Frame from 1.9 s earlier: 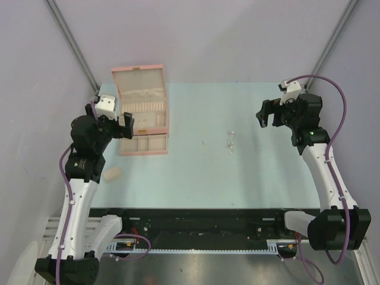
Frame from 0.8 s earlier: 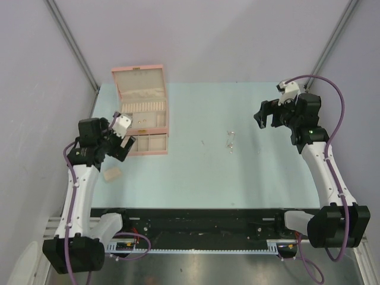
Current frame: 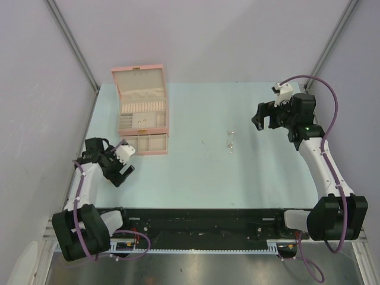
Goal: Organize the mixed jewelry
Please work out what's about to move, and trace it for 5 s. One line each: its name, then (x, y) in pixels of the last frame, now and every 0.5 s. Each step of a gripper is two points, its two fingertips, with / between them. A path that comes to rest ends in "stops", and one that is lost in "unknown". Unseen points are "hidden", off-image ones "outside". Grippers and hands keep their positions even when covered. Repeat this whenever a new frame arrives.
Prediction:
small beige cushion: hidden hidden hidden (113, 173) (121, 157) (134, 137) (149, 118) (156, 111) (158, 114) stops
robot's left gripper: (110, 167)/(123, 180) (107, 164)/(119, 178) (103, 167)/(114, 180) (107, 170)/(113, 177) (110, 165)/(116, 170) (132, 137)/(138, 141) (148, 113)/(155, 116) (151, 111)/(158, 112) (153, 115)/(161, 115) stops
robot's right gripper: (253, 119)/(271, 113) (255, 119)/(273, 114) (256, 119)/(274, 115) (257, 119)/(276, 115) (257, 120)/(275, 115) (257, 121)/(274, 117) (258, 121)/(276, 117) (258, 122)/(277, 118) stops

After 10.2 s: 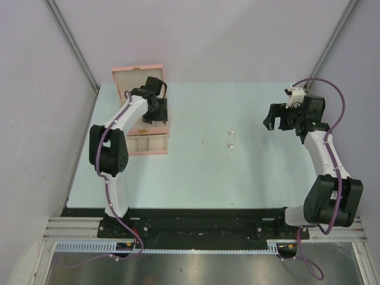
robot's left gripper: (152, 123)/(164, 122) (152, 126)/(163, 126) (159, 121)/(170, 124) (190, 133)/(198, 142) (200, 131)/(199, 141) (203, 130)/(198, 139) (202, 133)/(197, 139) (203, 136)/(198, 141) (205, 141)/(201, 145) stops

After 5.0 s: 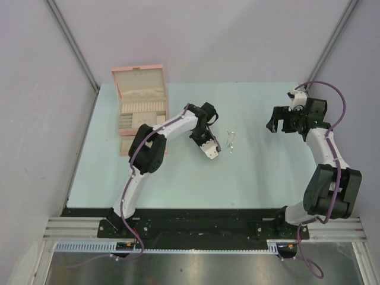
robot's left gripper: (204, 143)/(202, 144) (204, 143)/(202, 144) (203, 144)/(203, 144) (204, 145)/(204, 145) (201, 146)/(201, 146) (199, 133)/(199, 133) (178, 118)/(178, 118) (150, 109)/(150, 109) (140, 107)/(140, 107) (143, 113)/(143, 113) (144, 115)/(144, 115)

